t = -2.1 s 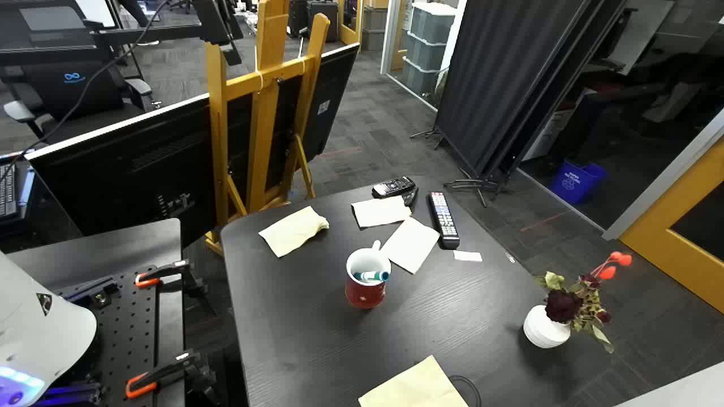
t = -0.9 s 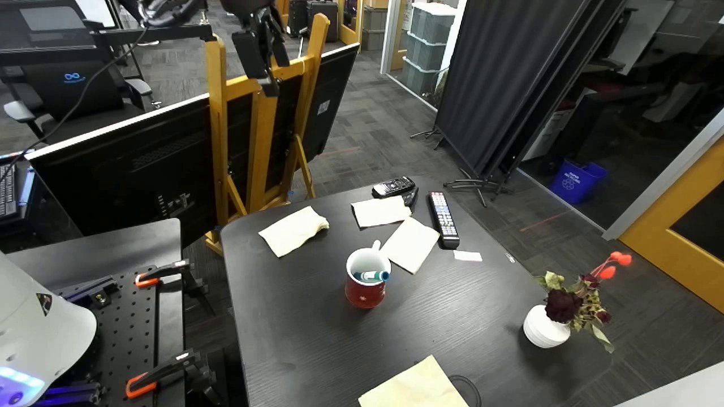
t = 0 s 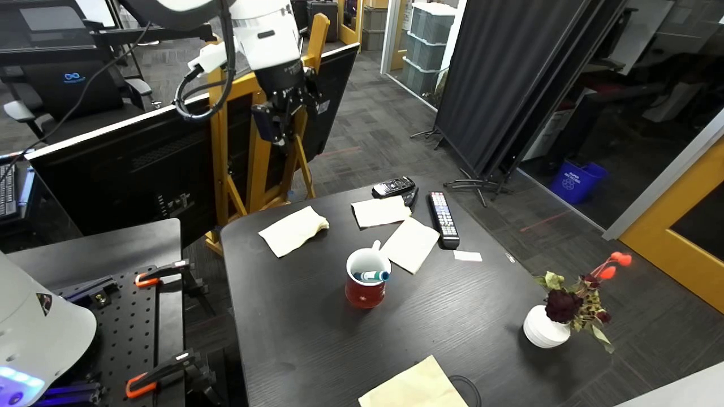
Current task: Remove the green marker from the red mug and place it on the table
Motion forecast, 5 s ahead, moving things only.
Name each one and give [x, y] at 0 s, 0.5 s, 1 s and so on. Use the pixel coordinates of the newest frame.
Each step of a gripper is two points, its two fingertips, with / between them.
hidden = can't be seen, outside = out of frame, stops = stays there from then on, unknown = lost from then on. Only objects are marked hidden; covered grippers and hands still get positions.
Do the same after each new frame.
gripper: [291, 150]/[315, 122] [297, 179]/[328, 153] [315, 211]/[348, 185] [337, 228]/[370, 203] [336, 230]/[369, 205] [336, 239]/[370, 216] [348, 250]/[379, 226] [356, 265]/[386, 241] [368, 268]/[383, 256] stops

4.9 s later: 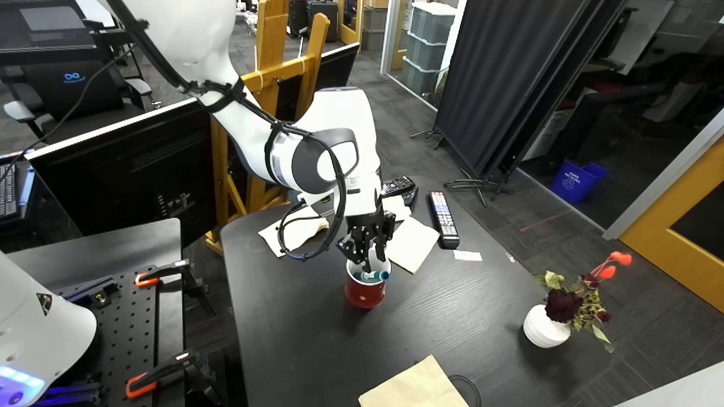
green marker: [370, 276] [370, 276] [370, 276] [373, 273] [376, 266] [377, 249] [370, 225] [353, 218] [337, 211] [324, 208] [324, 217]
gripper: [369, 269]/[382, 259] [368, 273]/[381, 262] [371, 278]/[385, 268] [377, 275]/[383, 270] [377, 267]/[383, 262] [379, 249]/[385, 243] [370, 224]/[377, 218] [357, 203]/[363, 197] [341, 202]/[344, 196] [328, 203]/[328, 198] [330, 211]/[328, 206]

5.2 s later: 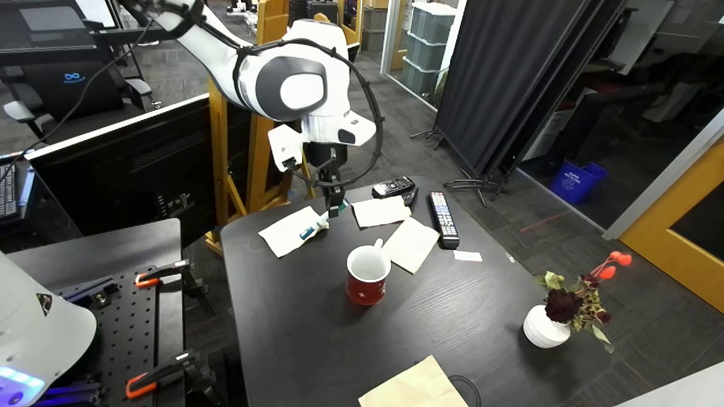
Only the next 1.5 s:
green marker: [324, 220] [330, 231] [334, 237] [338, 245]
gripper: [334, 214]/[332, 210] [342, 225]/[340, 220] [344, 233]/[342, 229] [349, 237]/[344, 230]

